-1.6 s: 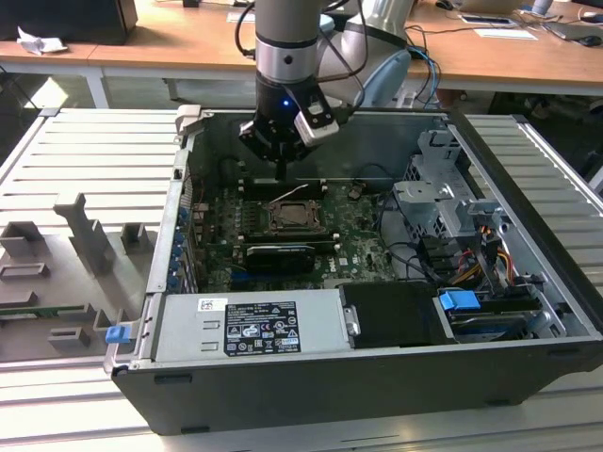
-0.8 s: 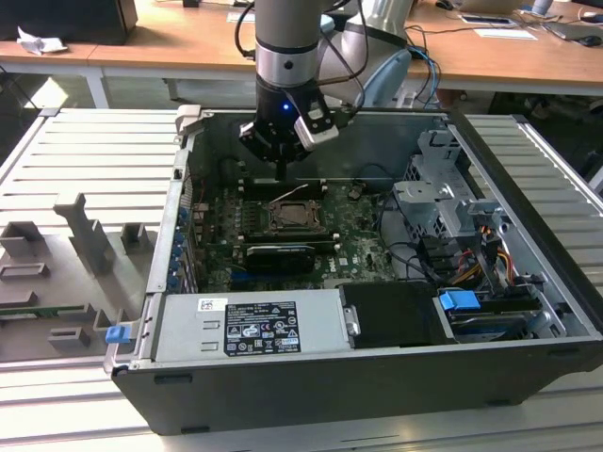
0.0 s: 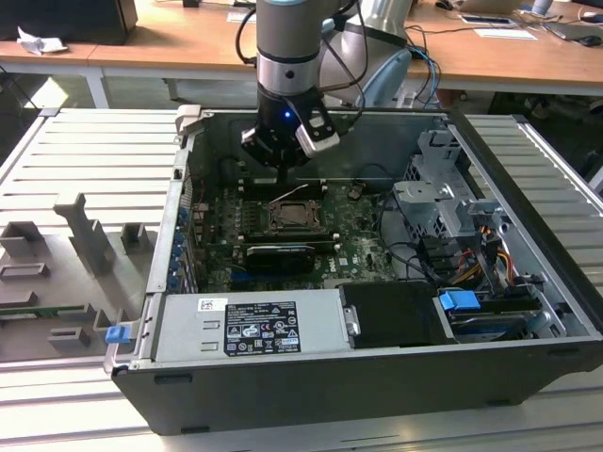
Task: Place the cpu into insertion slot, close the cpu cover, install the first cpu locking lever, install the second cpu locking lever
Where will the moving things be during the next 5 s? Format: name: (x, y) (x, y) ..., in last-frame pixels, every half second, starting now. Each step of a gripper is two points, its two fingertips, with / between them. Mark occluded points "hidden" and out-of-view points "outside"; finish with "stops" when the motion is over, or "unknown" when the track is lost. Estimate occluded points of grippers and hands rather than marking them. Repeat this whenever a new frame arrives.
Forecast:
gripper: (281, 183)/(281, 183) (286, 185)/(285, 185) (296, 188)/(295, 188) (295, 188)/(295, 188) (295, 189)/(295, 189) (298, 191)/(297, 191) (300, 192)/(299, 192) (300, 195)/(300, 195) stops

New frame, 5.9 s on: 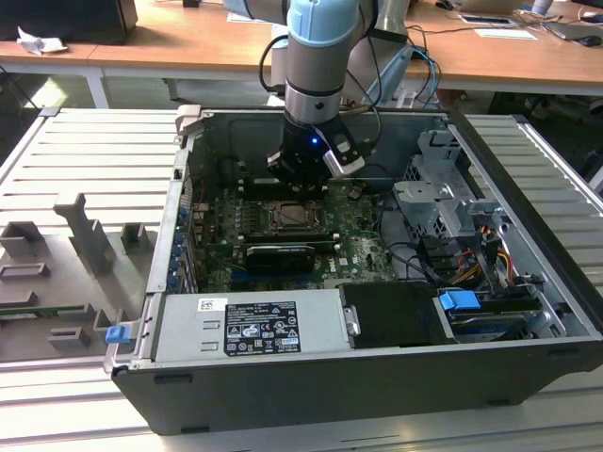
gripper: (302, 200)/(301, 200) (302, 201)/(301, 201) (302, 201)/(302, 201) (302, 195)/(302, 195) (303, 196)/(302, 196) (303, 197)/(302, 197) (303, 198)/(303, 198) (303, 198)/(303, 198) (303, 200)/(303, 200) (303, 198)/(303, 198) (305, 188)/(304, 188)

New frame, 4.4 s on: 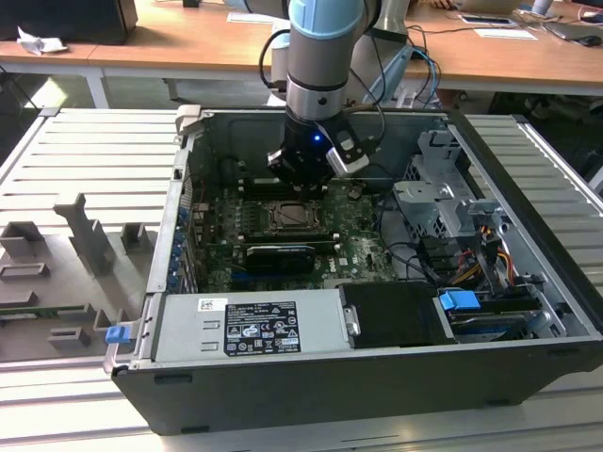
gripper: (303, 200)/(303, 200) (304, 190)/(304, 190) (305, 185)/(305, 185) (305, 188)/(305, 188) (306, 191)/(305, 191) (306, 194)/(306, 194) (307, 198)/(306, 198) (307, 201)/(307, 201) (307, 202)/(307, 202) stops

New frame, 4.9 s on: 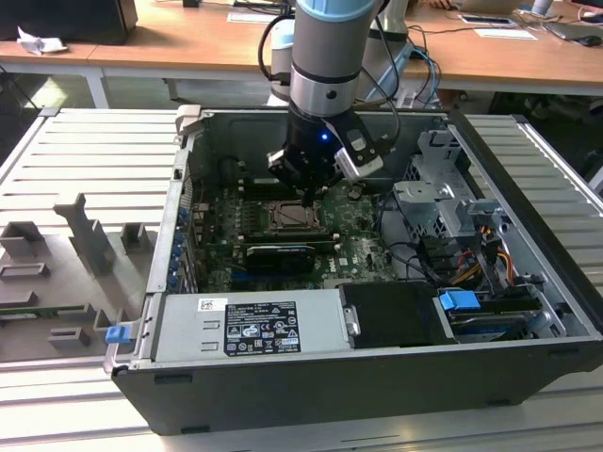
gripper: (307, 205)/(307, 205) (307, 209)/(306, 209) (306, 214)/(306, 214) (305, 218)/(305, 218) (299, 219)/(299, 219) (288, 220)/(287, 220) (282, 225)/(281, 225) (280, 227)/(279, 227) (275, 228)/(274, 228) (273, 231)/(273, 231) (271, 232)/(270, 232)

